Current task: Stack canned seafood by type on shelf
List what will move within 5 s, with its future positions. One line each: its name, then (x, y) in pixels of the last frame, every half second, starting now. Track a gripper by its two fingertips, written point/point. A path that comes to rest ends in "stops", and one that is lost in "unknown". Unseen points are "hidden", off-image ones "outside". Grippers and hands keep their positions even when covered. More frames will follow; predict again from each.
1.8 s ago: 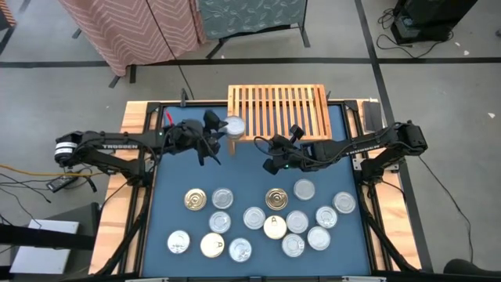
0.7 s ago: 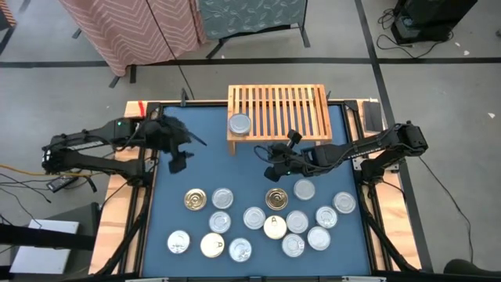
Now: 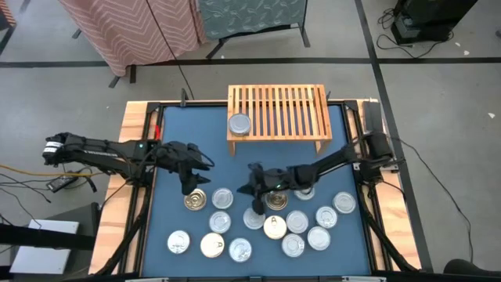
silver can: (222, 198) (222, 198) (227, 191) (231, 183) stops
robot's left gripper: (209, 170)/(210, 181) (209, 171)/(209, 182) (210, 166)/(211, 178) (215, 169)/(216, 179) (214, 168)/(216, 176) (213, 167)/(217, 175) (217, 170)/(221, 177) (215, 175)/(221, 177) (219, 176)/(225, 177) (222, 179)/(227, 179) (223, 181)/(229, 182)
robot's right gripper: (235, 192)/(235, 192) (225, 195)/(225, 195) (231, 176)/(231, 176) (236, 183)/(236, 183) (241, 181)/(241, 181) stops

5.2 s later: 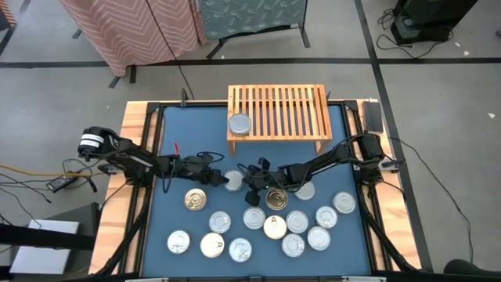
silver can: (233, 181) (233, 181) (236, 182) (244, 188) (246, 189) (245, 183) (245, 183) (247, 182) (247, 182) (242, 177) (237, 173)
robot's left gripper: (223, 181)/(229, 183) (225, 182)/(230, 183) (227, 183)/(229, 183) (230, 179)/(231, 179) (230, 176)/(230, 176) (231, 174)/(232, 174) (231, 175)/(233, 176) (230, 175)/(233, 175) (230, 175)/(233, 176) (229, 174)/(235, 175) (235, 170)/(240, 171)
robot's right gripper: (244, 181)/(244, 181) (244, 181)/(244, 181) (243, 182)/(243, 182) (247, 177)/(247, 177) (253, 190)/(253, 190) (248, 174)/(248, 174) (251, 183)/(251, 183) (257, 182)/(257, 182) stops

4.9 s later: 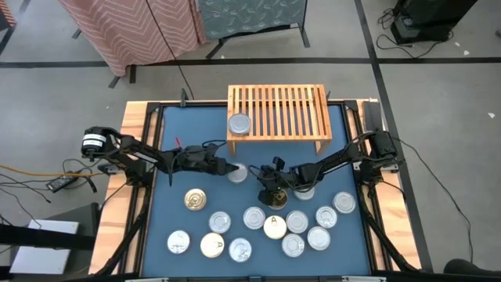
silver can: (237, 173) (237, 173) (236, 173) (236, 173) (236, 173) (235, 173) (234, 173) (234, 173) (235, 174) (236, 175) (232, 158)
robot's left gripper: (235, 168)/(240, 169) (233, 172)/(236, 172) (219, 168)/(222, 168) (216, 163)/(224, 162) (216, 161)/(224, 160) (217, 163)/(225, 162) (220, 169)/(228, 168) (222, 175)/(230, 174) (229, 176)/(236, 175) (232, 177)/(236, 176) (234, 166)/(236, 164)
robot's right gripper: (257, 180)/(257, 180) (249, 174)/(249, 174) (246, 174)/(246, 174) (245, 176)/(245, 176) (241, 174)/(241, 174) (244, 173)/(244, 173) (242, 178)/(242, 178) (243, 178)/(243, 178) (244, 179)/(244, 179) (244, 180)/(244, 180) (247, 165)/(247, 165)

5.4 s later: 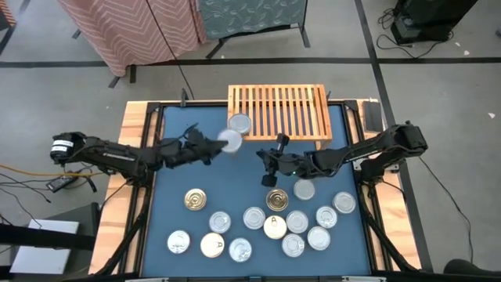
silver can: (229, 141) (230, 128) (232, 120) (234, 121) stops
robot's left gripper: (228, 142)/(228, 140) (228, 128)/(229, 125) (230, 121)/(232, 118) (233, 125)/(235, 122) stops
robot's right gripper: (256, 154)/(256, 154) (256, 154)/(256, 154) (256, 154)/(256, 154) (256, 154)/(256, 154) (256, 154)/(256, 154) (247, 143)/(247, 143) (244, 126)/(244, 126) (244, 127)/(244, 127) (243, 127)/(243, 127) (241, 127)/(241, 127) (244, 124)/(244, 124)

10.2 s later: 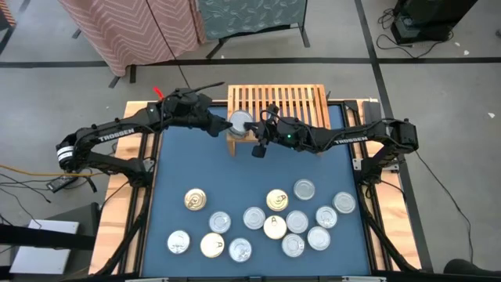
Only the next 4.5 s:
silver can: (239, 126) (238, 127) (238, 127) (238, 127) (238, 126) (238, 123) (239, 117) (240, 114) (240, 114) (239, 109)
silver can: (241, 122) (239, 123) (237, 123) (237, 123) (237, 123) (238, 119) (239, 113) (239, 110) (239, 110) (238, 105)
robot's left gripper: (225, 120)/(232, 125) (219, 115)/(227, 120) (212, 109)/(221, 114) (202, 98)/(211, 104) (201, 99)/(210, 106) (201, 99)/(210, 105) (200, 97)/(209, 104) stops
robot's right gripper: (244, 125)/(244, 125) (244, 124)/(244, 124) (235, 135)/(235, 135) (229, 145)/(229, 145) (232, 143)/(232, 143) (235, 133)/(235, 133) (237, 125)/(237, 125) (235, 126)/(235, 126) (242, 127)/(242, 127) (244, 116)/(244, 116)

